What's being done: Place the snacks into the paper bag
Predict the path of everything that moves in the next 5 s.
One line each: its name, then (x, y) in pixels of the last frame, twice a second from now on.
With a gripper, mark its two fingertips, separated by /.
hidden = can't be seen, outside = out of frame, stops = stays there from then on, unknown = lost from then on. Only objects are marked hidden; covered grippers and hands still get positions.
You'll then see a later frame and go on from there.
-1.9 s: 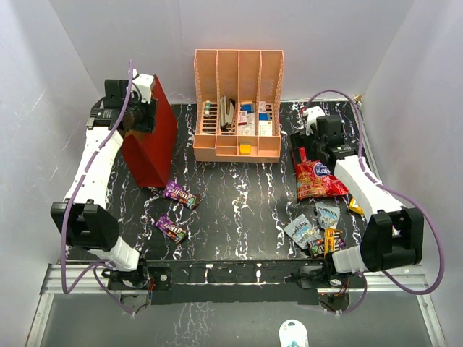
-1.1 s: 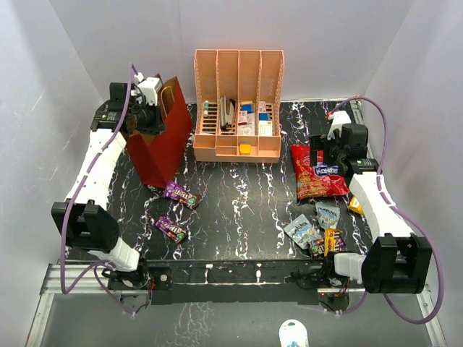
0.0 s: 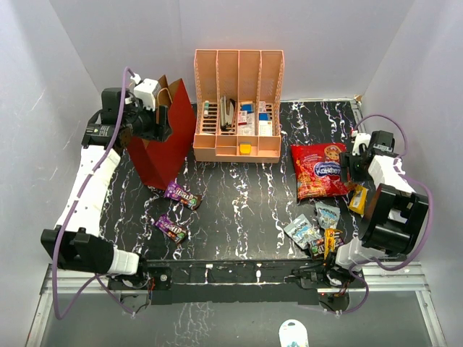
large red candy bag: (320, 171) (319, 168) (318, 166) (313, 166) (307, 170) (303, 177) (305, 185) stops
small light blue snack packet: (327, 215) (327, 215) (327, 215) (327, 215) (327, 215) (327, 215) (341, 223) stops
robot's left gripper: (156, 126)/(172, 130) (152, 124)/(171, 130) (161, 128)/(180, 138) (181, 133)/(197, 149) (220, 143)/(230, 166) (250, 153)/(256, 181) (259, 158)/(262, 187) (254, 173)/(256, 200) (252, 173)/(253, 201) (251, 175)/(252, 203) (248, 176)/(250, 204)
robot's right gripper: (342, 180)/(359, 179) (342, 182)/(349, 182) (342, 168)/(343, 168) (330, 153)/(332, 153) (321, 150)/(322, 150) (312, 150)/(313, 150) (312, 143)/(313, 144) (320, 165)/(338, 166) (328, 169)/(345, 175) (319, 170)/(333, 177) (321, 169)/(322, 170)

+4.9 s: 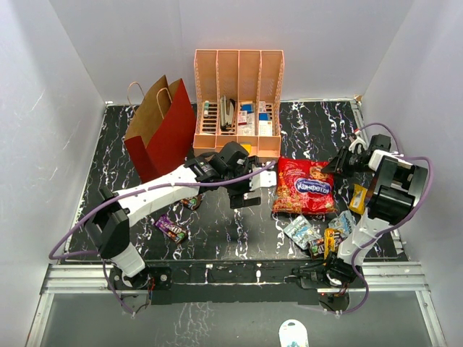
large red candy bag: (305, 186) (307, 182) (312, 175) (283, 179) (262, 183) (259, 183) (254, 182) (246, 173) (219, 121) (169, 83) (138, 72)
robot's left gripper: (249, 177)/(250, 204) (245, 169)/(250, 196) (235, 154)/(245, 180) (228, 149)/(237, 174) (235, 159)/(240, 182) (245, 178)/(247, 187) (246, 182)/(247, 184) (234, 171)/(235, 174) (212, 130)/(214, 132) (149, 72)/(152, 73) (115, 67)/(119, 68)
robot's right gripper: (321, 170)/(324, 172) (322, 161)/(323, 161) (323, 150)/(324, 150) (278, 156)/(278, 155) (256, 161)/(257, 160) (254, 165)/(255, 164) (255, 167)/(256, 166) (259, 167)/(266, 152) (277, 152)/(288, 137) (283, 148)/(295, 136) (284, 148)/(296, 136)

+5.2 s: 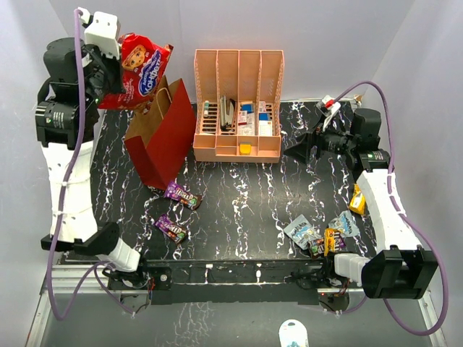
red paper bag: (160, 133) (160, 133) (160, 133) (160, 133) (162, 134) (162, 134) (160, 134) (157, 133) (145, 134) (132, 138) (131, 139)
large red candy bag: (135, 74) (140, 88) (144, 102) (150, 115) (157, 124) (160, 130) (157, 135) (152, 136) hidden hidden hidden
robot's left gripper: (117, 66)/(121, 67) (126, 76)/(129, 76) (135, 96)/(138, 96) (145, 108)/(148, 108) (158, 120)/(160, 121) (163, 123)/(166, 123) (161, 119)/(171, 122) (140, 107)/(156, 113) (129, 110)/(149, 119) (92, 123)/(115, 124) (74, 157)/(92, 148)
robot's right gripper: (284, 150)/(296, 138) (284, 150)/(296, 138) (284, 152)/(296, 140) (284, 152)/(296, 140) (284, 153)/(296, 141) (284, 153)/(295, 141) (284, 153)/(295, 141) (285, 152)/(298, 140) (285, 153)/(299, 142) (285, 154)/(299, 143) (265, 160)/(277, 148)

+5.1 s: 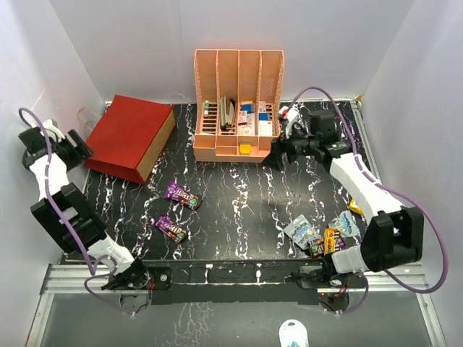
red paper bag: (131, 139) (131, 139) (131, 139) (133, 137) (142, 133) (154, 133) (162, 132) (166, 135) (169, 139) stops
robot's left gripper: (78, 163)/(94, 152) (87, 169)/(97, 154) (89, 158)/(93, 150) (92, 153)/(93, 152) (107, 130)/(108, 130) (137, 129)/(138, 129) (144, 119)/(145, 120) (156, 123)/(157, 123) (159, 130)/(160, 131) (157, 135)/(162, 137) (129, 138)/(147, 140)
robot's right gripper: (261, 162)/(273, 150) (254, 168)/(265, 154) (254, 169)/(265, 155) (254, 170)/(265, 157) (254, 171)/(265, 157) (249, 165)/(260, 153) (227, 154)/(238, 141) (185, 162)/(194, 143) (183, 155)/(189, 142) (186, 151)/(186, 150) (185, 152)/(186, 150)

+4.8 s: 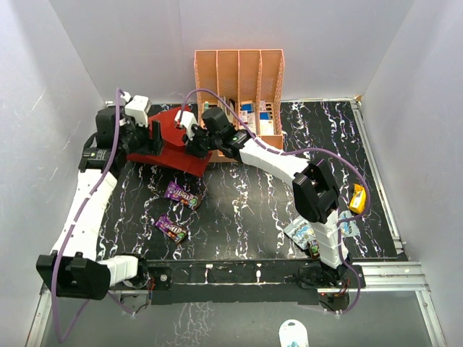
red paper bag: (169, 142) (169, 142) (169, 142) (168, 142) (168, 143) (165, 144) (161, 145) (171, 151) (184, 159) (195, 157) (200, 154)
robot's left gripper: (146, 138)/(163, 142) (106, 148)/(122, 149) (118, 148)/(131, 155) (131, 148)/(139, 157) (138, 152)/(141, 156) (139, 151)/(139, 151) (148, 132)/(149, 133) (181, 130)/(182, 130) (212, 134)/(213, 135) (227, 130)/(228, 131) (234, 123)/(235, 124)
robot's right gripper: (186, 152)/(186, 150) (185, 152)/(186, 151) (185, 152)/(186, 151) (185, 153)/(185, 151) (185, 156)/(186, 155) (185, 158)/(187, 154) (186, 165)/(190, 157) (202, 181)/(208, 172) (213, 189)/(220, 183) (228, 185)/(236, 178) (233, 184)/(241, 177)

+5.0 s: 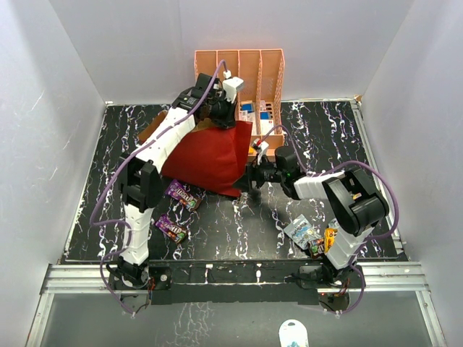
robot's left gripper: (234, 124)/(235, 124) (236, 120)/(237, 120) (238, 119)/(239, 119) (241, 121)/(242, 122) (231, 111)/(243, 120) (144, 105)/(166, 113) (147, 128)/(163, 131) (164, 133)/(165, 133) (166, 136)/(167, 136) (159, 131)/(160, 131) (162, 130)/(163, 130)
robot's right gripper: (232, 185)/(240, 177) (241, 175)/(253, 168) (246, 166)/(257, 156) (239, 165)/(247, 157) (237, 161)/(245, 155) (238, 161)/(246, 155) (239, 161)/(247, 155) (239, 162)/(244, 157) (240, 160)/(241, 159) (246, 162)/(247, 162) (248, 168)/(249, 167)

